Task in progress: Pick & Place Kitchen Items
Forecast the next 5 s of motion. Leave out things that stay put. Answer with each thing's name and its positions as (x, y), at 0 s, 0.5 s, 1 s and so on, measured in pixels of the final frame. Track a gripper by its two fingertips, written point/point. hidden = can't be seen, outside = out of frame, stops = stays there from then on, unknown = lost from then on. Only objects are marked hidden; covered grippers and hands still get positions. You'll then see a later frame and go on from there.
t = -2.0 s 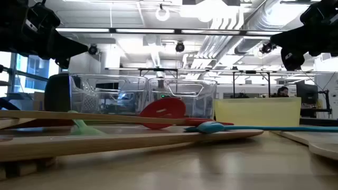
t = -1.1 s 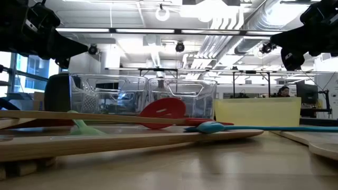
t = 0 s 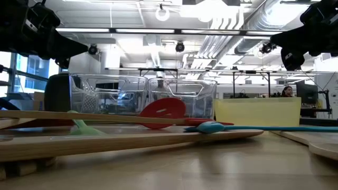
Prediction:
robot's right gripper: (271, 41)/(270, 41) (271, 41)/(270, 41) (270, 41)/(270, 41) (271, 29)/(271, 29) (266, 23)/(266, 25) outside/(269, 3) outside outside/(198, 2) outside/(166, 13) (142, 26)/(138, 35) (146, 26)/(138, 41)

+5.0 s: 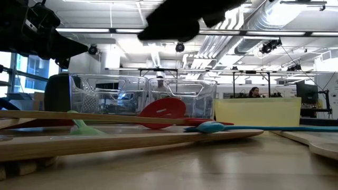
red spatula with wooden handle: (115, 119) (115, 119) (115, 119) (115, 119) (118, 119) (120, 119) (123, 119) (114, 58) hidden hidden hidden
long wooden spoon with label: (127, 142) (127, 142) (127, 142) (127, 142) (130, 148) (134, 154) (137, 160) stops
small teal silicone utensil: (206, 128) (206, 128) (206, 128) (206, 128) (214, 129) (221, 131) (229, 133) stops
robot's left gripper: (86, 52)/(86, 52) (86, 52)/(86, 52) (86, 52)/(86, 52) (86, 52)/(86, 52) (86, 52)/(86, 52) (86, 52)/(86, 52) (86, 52)/(86, 52) (86, 52)/(86, 52) (86, 52)/(86, 52) (84, 50)/(84, 50) outside
robot's right gripper: (146, 26)/(138, 41) (132, 88)/(130, 87) (139, 110)/(136, 104) (138, 143)/(138, 132) (136, 142)/(137, 132) (138, 142)/(138, 139) (132, 132)/(133, 130) (62, 0)/(66, 6) outside outside outside

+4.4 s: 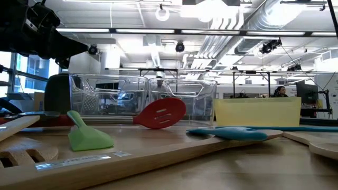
robot's left gripper: (86, 51)/(86, 51) (68, 11)/(68, 11) outside outside outside outside outside outside outside outside outside

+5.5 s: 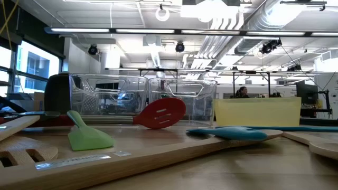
red spatula with wooden handle: hidden hidden hidden (152, 5) (126, 9) (121, 11) (114, 28) (108, 42) (106, 50) (104, 58) (103, 59)
clear plastic bin: (108, 98) (108, 98) (108, 98) (108, 98) (108, 98) (108, 98) (108, 98) (107, 98) (104, 98) (101, 98) (95, 97)
robot's left gripper: outside outside outside outside outside outside outside (121, 28)/(122, 25) (118, 43)/(120, 41) (120, 51)/(122, 49) (117, 56)/(119, 55)
robot's right gripper: outside outside outside outside outside outside outside (169, 4)/outside (168, 4)/outside (172, 10)/(184, 1) (174, 16)/(186, 8)

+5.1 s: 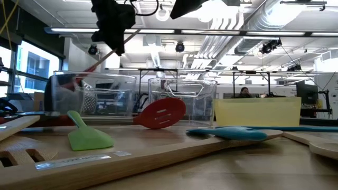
red spatula with wooden handle: (102, 60) (106, 57) (107, 46) (112, 57) (104, 73) (98, 81) (95, 82) (92, 84) (91, 84) (90, 86) (88, 91)
clear plastic bin: (93, 97) (105, 98) (106, 98) (106, 98) (95, 98) (83, 98) (79, 98) (75, 98) (74, 98) (72, 98) (64, 97)
robot's left gripper: (121, 55)/(123, 54) (124, 50)/(126, 48) (122, 40)/(124, 38) (131, 49)/(132, 47) (120, 67)/(122, 66) (113, 78)/(115, 77) (110, 80)/(112, 79) (107, 80)/(109, 80) (107, 80)/(110, 80) (107, 80)/(110, 80) (108, 87)/(110, 87)
robot's right gripper: (173, 17)/(186, 9) (173, 18)/(185, 11) (173, 21)/(185, 13) (173, 21)/(185, 14) (174, 22)/(185, 15) (175, 24)/(187, 16) stops

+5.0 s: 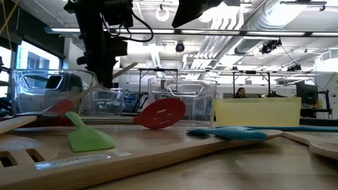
red spatula with wooden handle: (88, 91) (92, 100) stops
robot's left gripper: (108, 87)/(110, 87) (107, 87)/(112, 87) (113, 71)/(118, 70) (102, 29)/(101, 19) outside (74, 63)/(44, 63) (81, 90)/(53, 89) (92, 104)/(65, 104) (95, 106)/(69, 107) (91, 117)/(65, 119) (97, 131)/(73, 135)
robot's right gripper: (175, 25)/(187, 18) (175, 25)/(187, 19) (175, 26)/(186, 19) (172, 27)/(182, 21) (155, 12)/(161, 19) outside outside outside outside outside outside

